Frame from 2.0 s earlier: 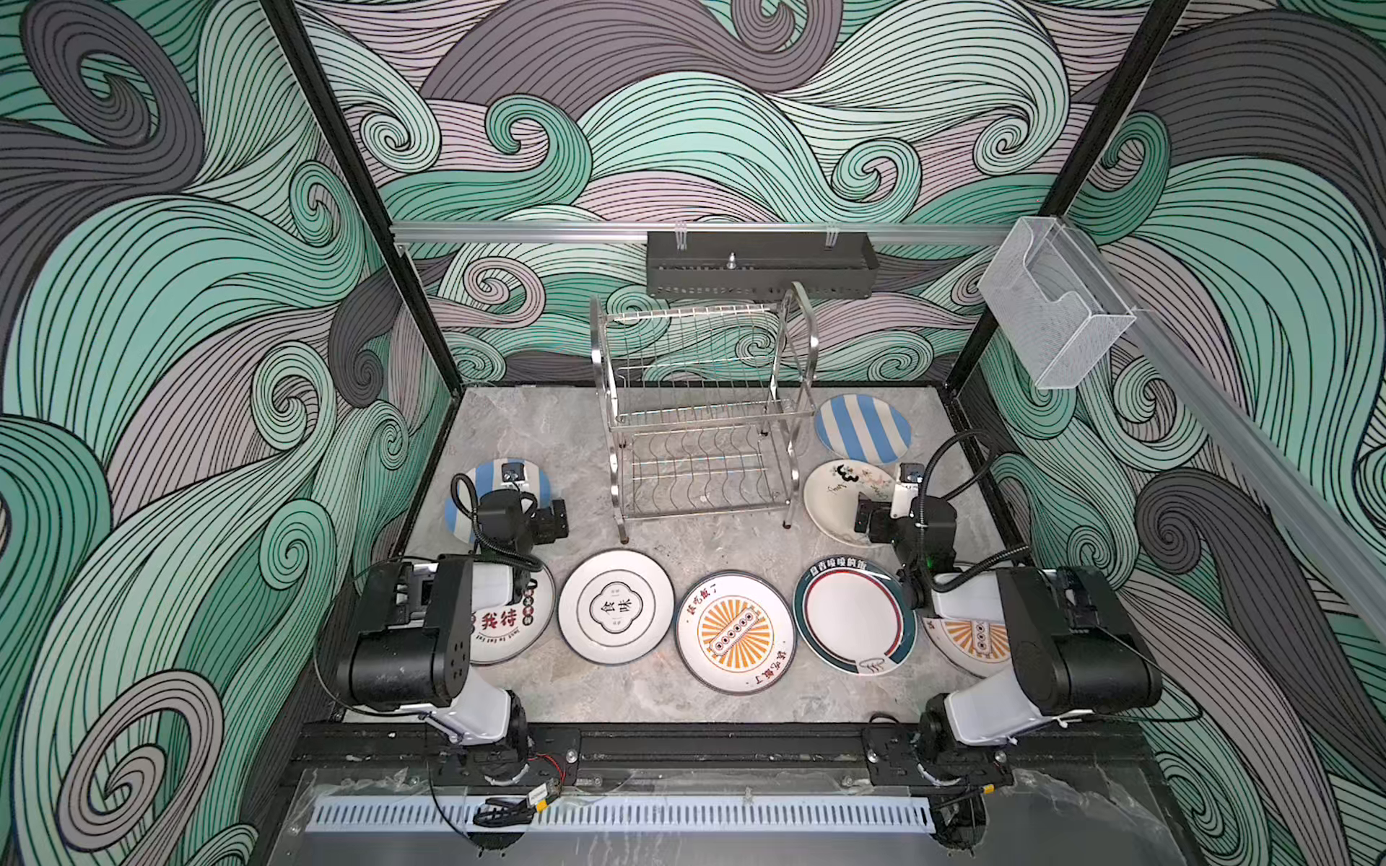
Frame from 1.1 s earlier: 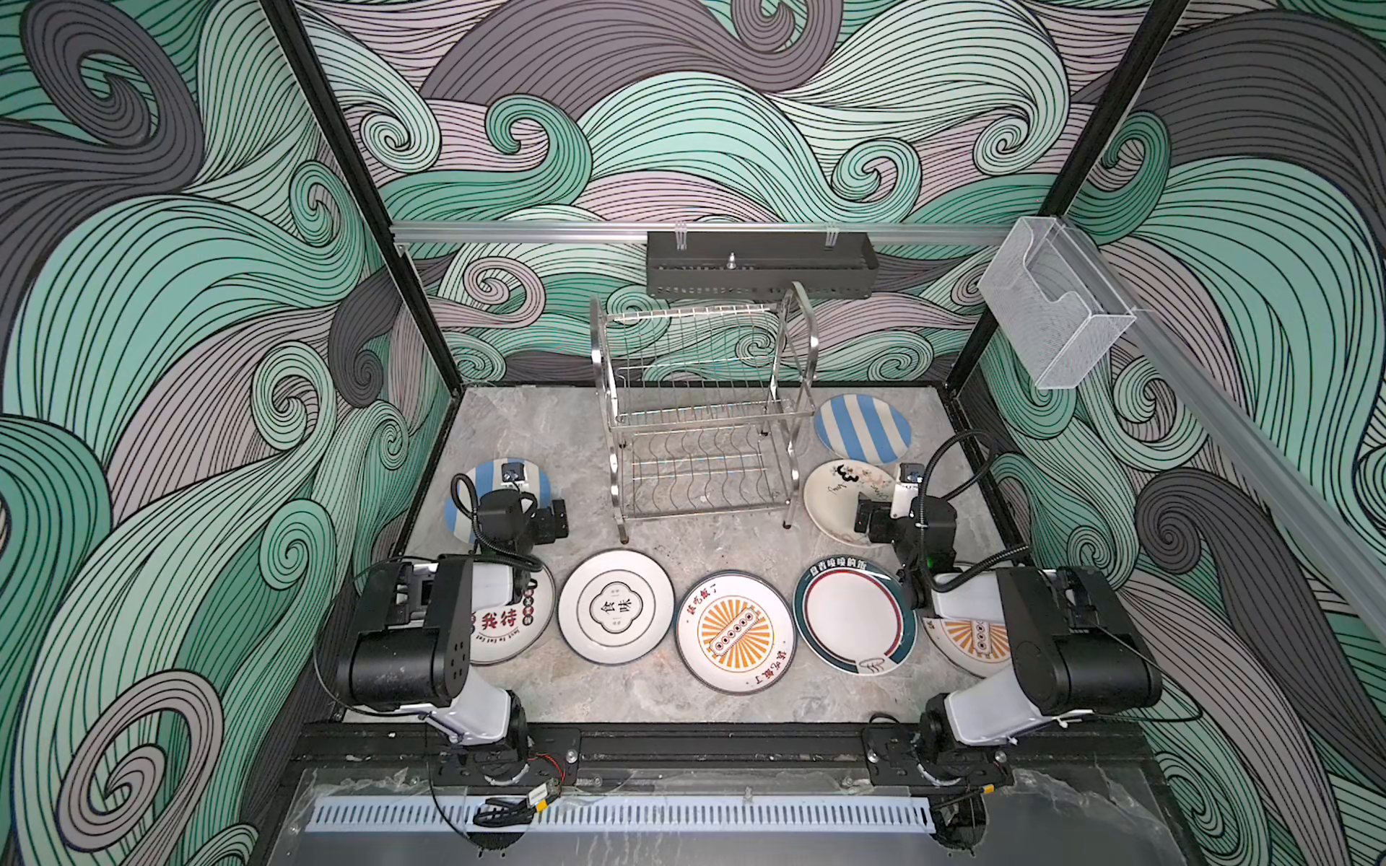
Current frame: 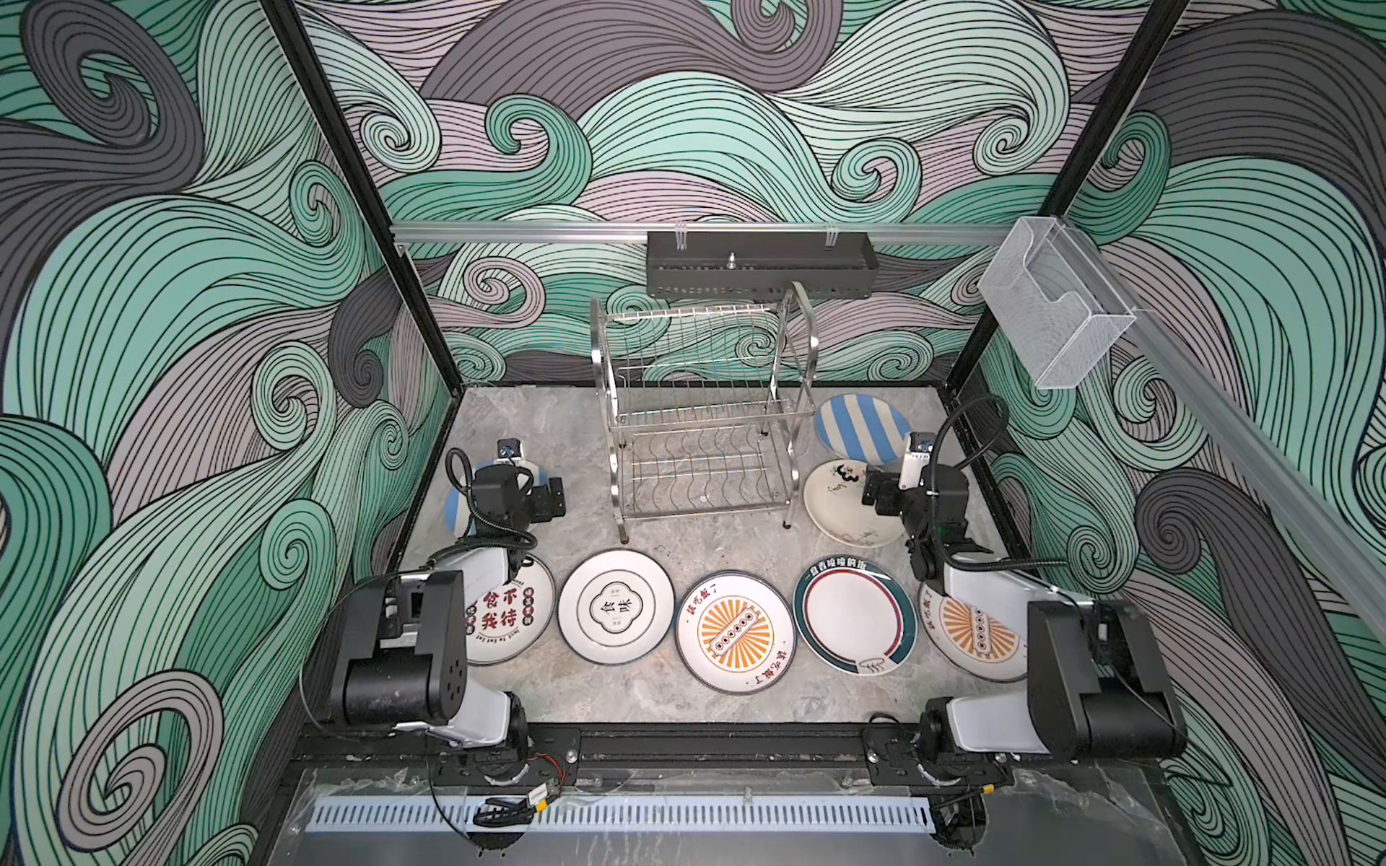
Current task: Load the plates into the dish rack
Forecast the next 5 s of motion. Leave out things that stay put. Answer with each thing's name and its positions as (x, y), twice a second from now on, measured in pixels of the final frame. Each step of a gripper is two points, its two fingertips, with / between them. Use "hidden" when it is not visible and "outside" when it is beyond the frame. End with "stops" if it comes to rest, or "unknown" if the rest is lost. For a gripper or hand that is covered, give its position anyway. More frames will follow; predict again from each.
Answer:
cream floral plate: (855, 502) (855, 502) (855, 502) (855, 502) (855, 502) (855, 501) (852, 495) (864, 484) (838, 508) (797, 545) (778, 545)
robot's left gripper: (505, 481)/(555, 477) (535, 444)/(582, 438) (548, 461)/(593, 454) (556, 462)/(600, 455) (561, 462)/(604, 456) (565, 463)/(607, 458) (568, 464)/(610, 459) (575, 467)/(617, 460) (595, 472)/(637, 469) (632, 484)/(673, 488) (672, 508)/(710, 519)
robot's right gripper: (868, 469)/(918, 471) (914, 435)/(950, 454) (899, 462)/(923, 487) (887, 493)/(910, 517) (885, 501)/(900, 519) (892, 510)/(897, 518) (892, 508)/(893, 509) (907, 501)/(909, 502) (921, 506)/(922, 507) (856, 547)/(857, 548) (815, 528)/(816, 529)

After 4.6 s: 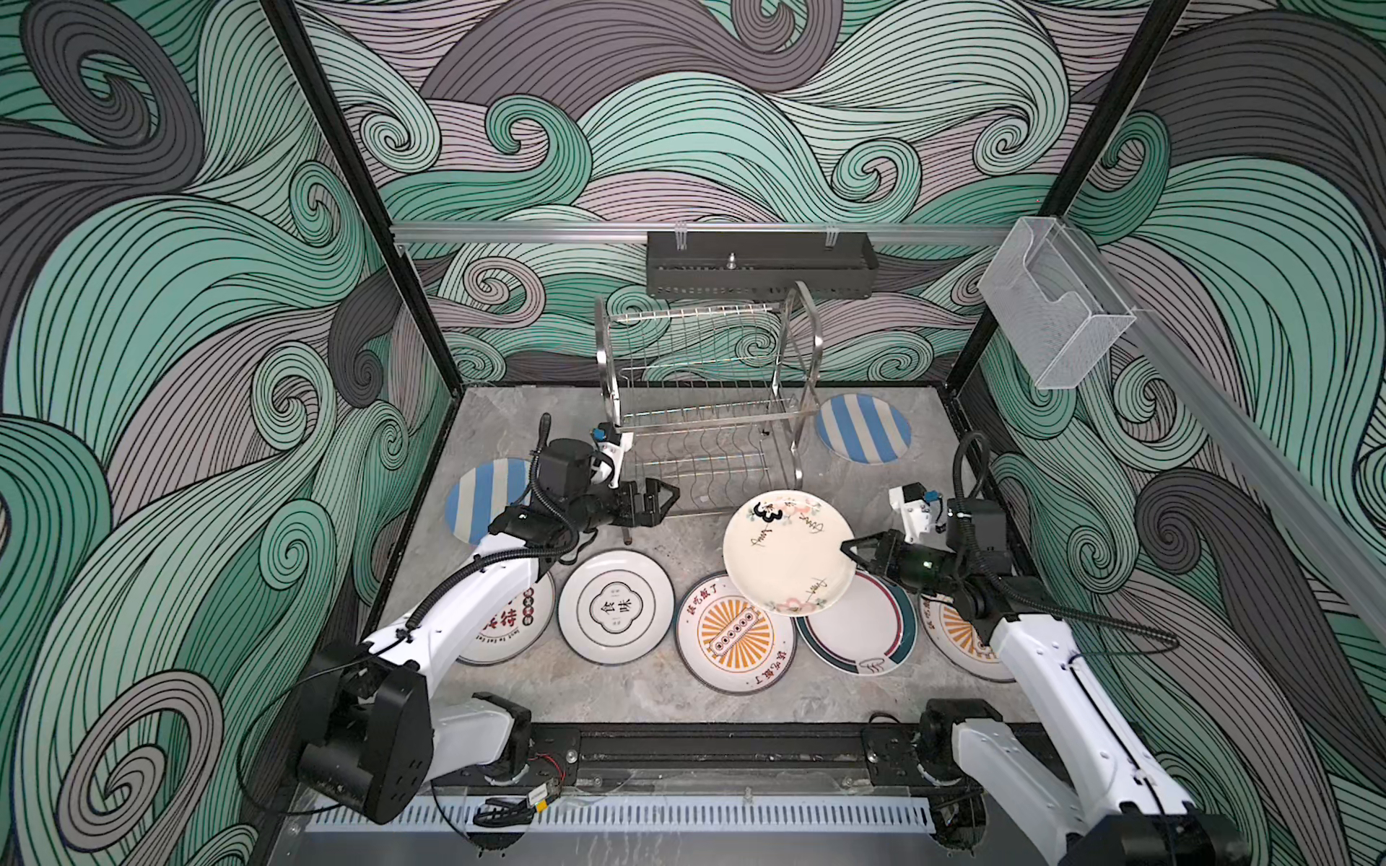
cream floral plate: (788, 552) (776, 543) (763, 534) (754, 530) (747, 528) (745, 537) (786, 526) (788, 501) (790, 476) (793, 450) (798, 364)
robot's left gripper: (638, 487)/(678, 492) (680, 513)/(718, 525) (704, 516)/(742, 531) (701, 520)/(739, 536) (696, 528)/(736, 543) (702, 524)/(741, 540) (683, 500)/(726, 515) (675, 512)/(716, 527) (602, 514)/(650, 519) (613, 481)/(657, 488) (635, 481)/(674, 493)
robot's right gripper: (843, 546)/(845, 546) (812, 528)/(813, 529) (805, 522)/(806, 523) (798, 525)/(799, 525) (788, 517)/(792, 520) (789, 524)/(790, 525) (837, 514)/(839, 515) (833, 521)/(834, 522) (836, 504)/(838, 504) (851, 427)/(853, 427) (861, 337)/(864, 337)

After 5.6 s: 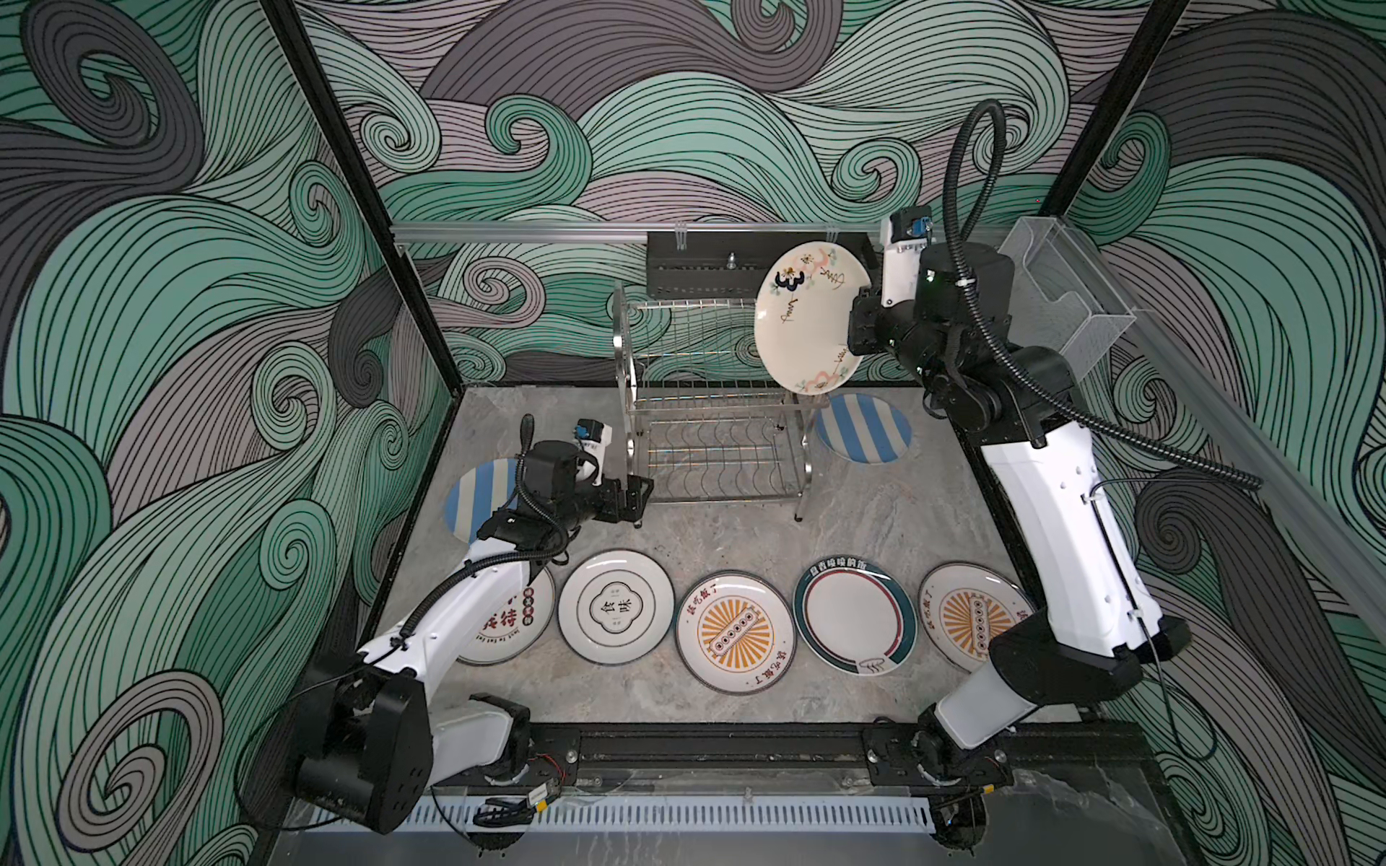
cream floral plate: (814, 318) (816, 307) (813, 296) (805, 291) (801, 296) (796, 307) (795, 316) (795, 323) (800, 329) stops
robot's left gripper: (606, 475)/(651, 482) (618, 473)/(659, 482) (634, 477)/(671, 490) (643, 487)/(678, 501) (628, 482)/(668, 493) (624, 482)/(665, 492) (623, 484)/(664, 493) (623, 485)/(664, 495) (621, 486)/(662, 494) (613, 489)/(657, 494) (610, 490)/(654, 493)
robot's right gripper: (865, 291)/(869, 290) (875, 273)/(879, 272) (860, 264)/(864, 263) (848, 259)/(852, 258) (839, 261)/(842, 260) (826, 269)/(830, 268) (828, 278)/(832, 278) (827, 283)/(830, 282) (824, 281)/(843, 276) (811, 282)/(867, 265) (833, 350)/(893, 336)

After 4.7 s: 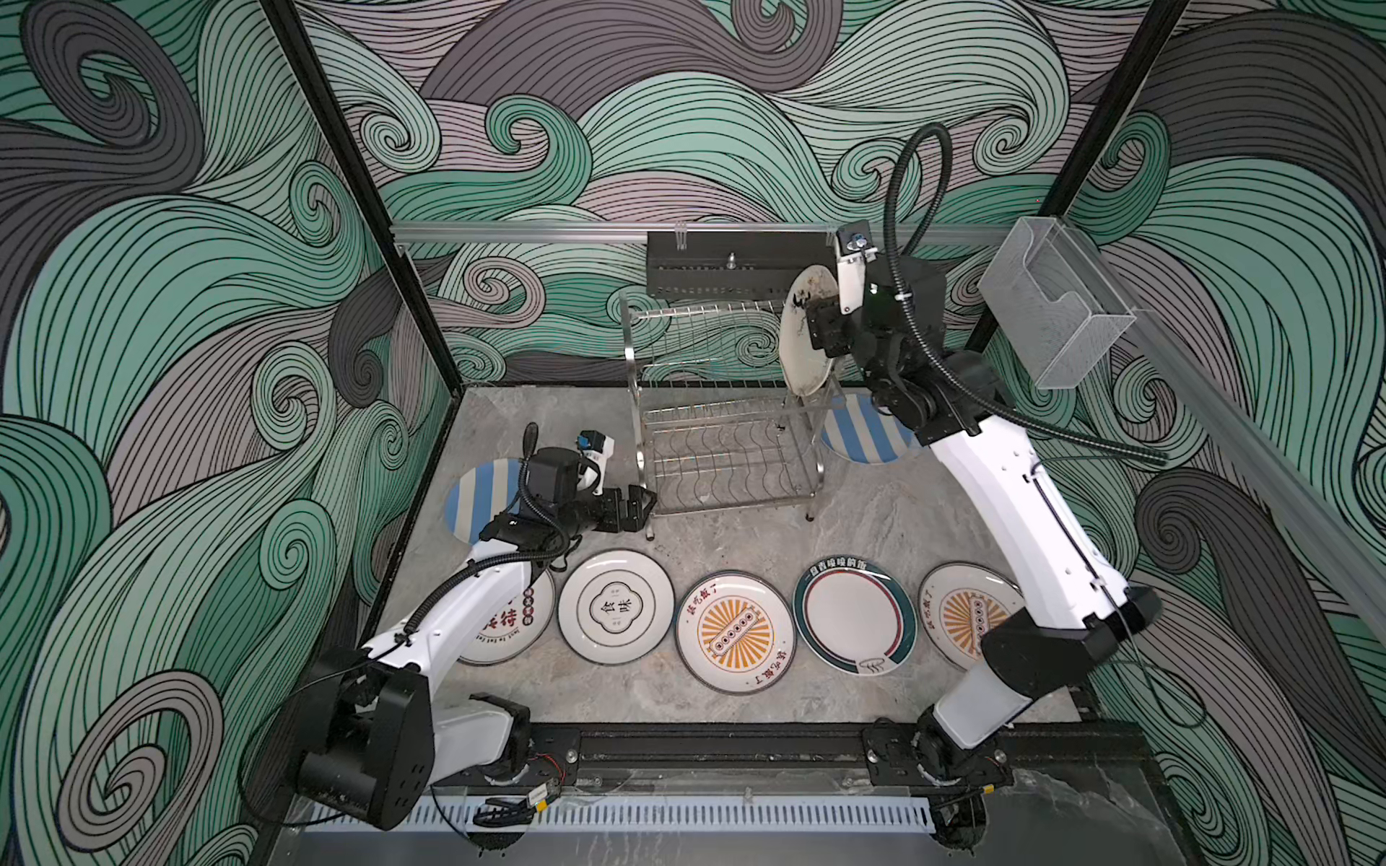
blue and white striped plate: (868, 429) (868, 429) (868, 429) (868, 429) (868, 429) (868, 429) (868, 431) (868, 437) (870, 476) (873, 489) (873, 489)
robot's right gripper: (820, 298)/(881, 281) (839, 405)/(895, 395) (874, 471)/(919, 477) (861, 441)/(884, 445) (855, 434)/(865, 434) (861, 445)/(870, 446) (862, 453)/(870, 454) (863, 467)/(870, 468) (872, 515)/(879, 517) (907, 510)/(924, 518) (909, 514)/(930, 535)

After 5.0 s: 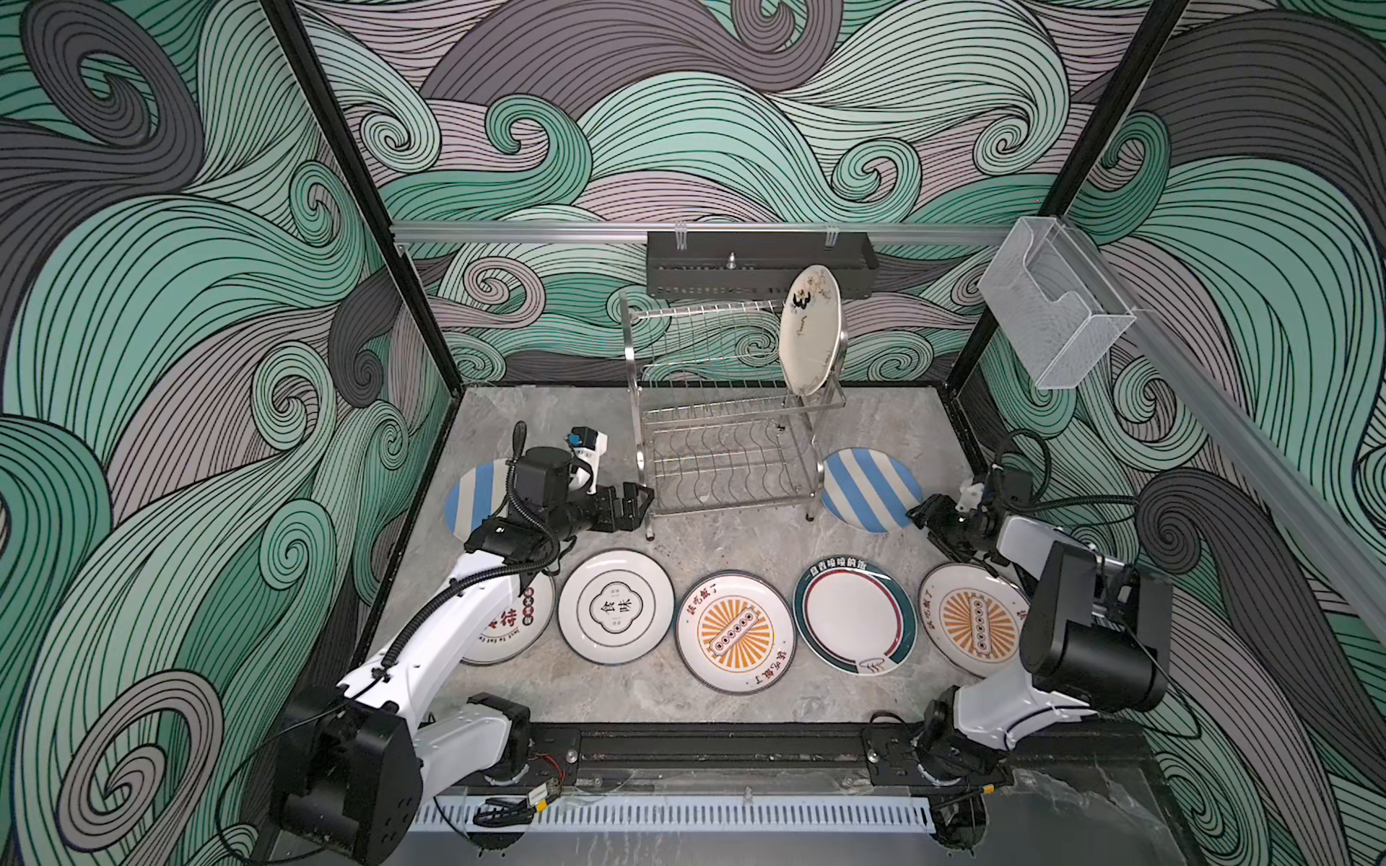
blue and white striped plate: (873, 489) (873, 489) (874, 489) (875, 488) (879, 487) (890, 485) (895, 490) (862, 506) (798, 537) (761, 502) (784, 365)
robot's right gripper: (909, 514)/(930, 535) (901, 506)/(918, 529) (905, 506)/(912, 519) (909, 515)/(910, 517) (922, 509)/(922, 510) (946, 496)/(946, 497) (955, 510)/(956, 511) (934, 521)/(934, 522) (861, 537)/(862, 538) (819, 507)/(820, 507) (850, 343)/(852, 343)

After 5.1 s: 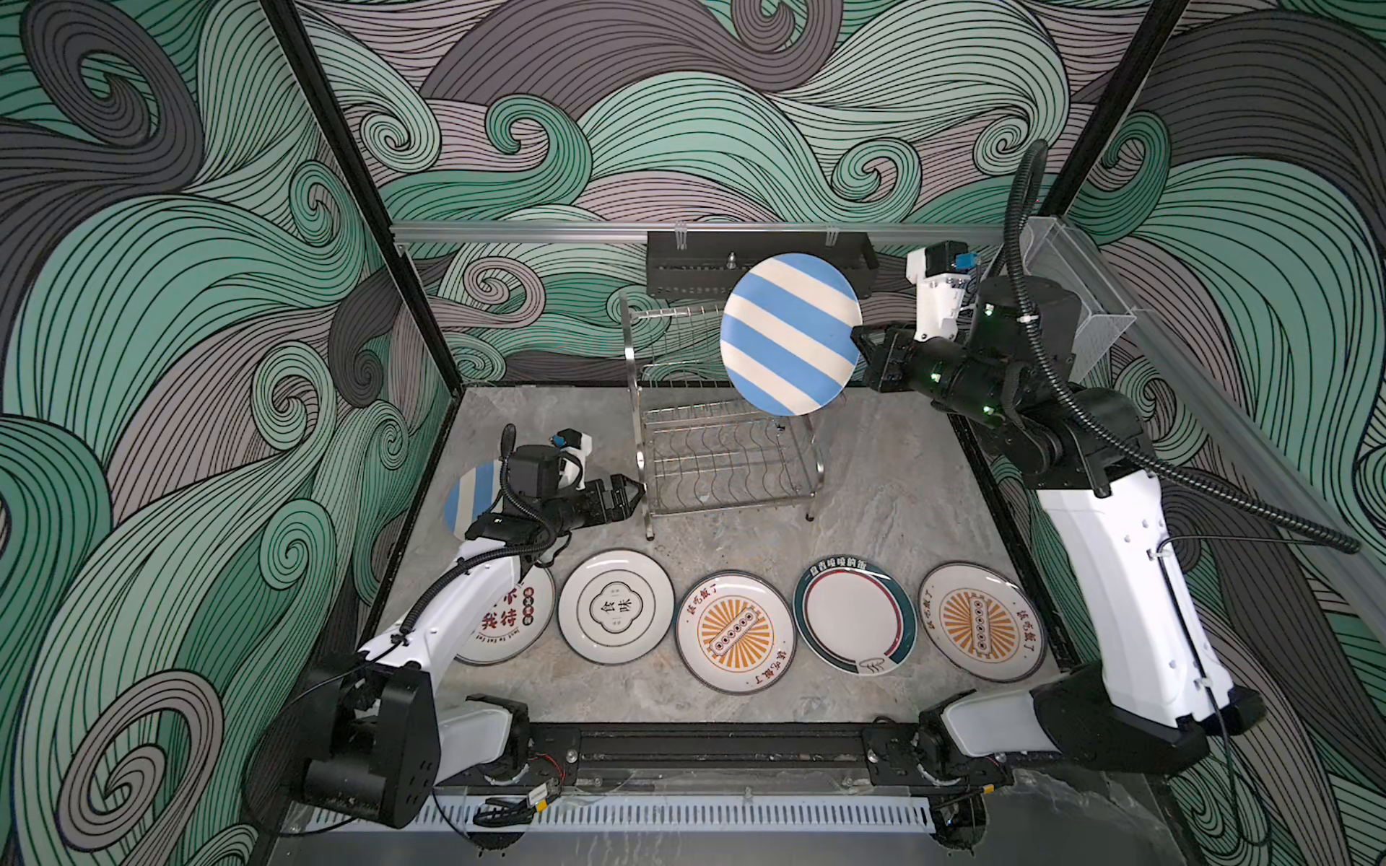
blue and white striped plate: (790, 333) (786, 303) (801, 301) (784, 312) (795, 320) (794, 323) stops
robot's left gripper: (603, 494)/(643, 488) (610, 490)/(649, 488) (615, 493)/(654, 492) (616, 493)/(655, 493) (616, 493)/(655, 493) (617, 493)/(655, 493) (617, 493)/(655, 494) (616, 494)/(655, 494) (614, 497)/(653, 497) (615, 500)/(653, 500) (632, 538)/(670, 542)
robot's right gripper: (854, 332)/(856, 332) (832, 298)/(835, 298) (840, 294)/(842, 293) (814, 301)/(816, 301) (825, 305)/(826, 305) (826, 310)/(827, 310) (823, 312)/(831, 311) (814, 299)/(846, 295) (817, 333)/(871, 323) (818, 491)/(858, 481) (814, 576)/(847, 577)

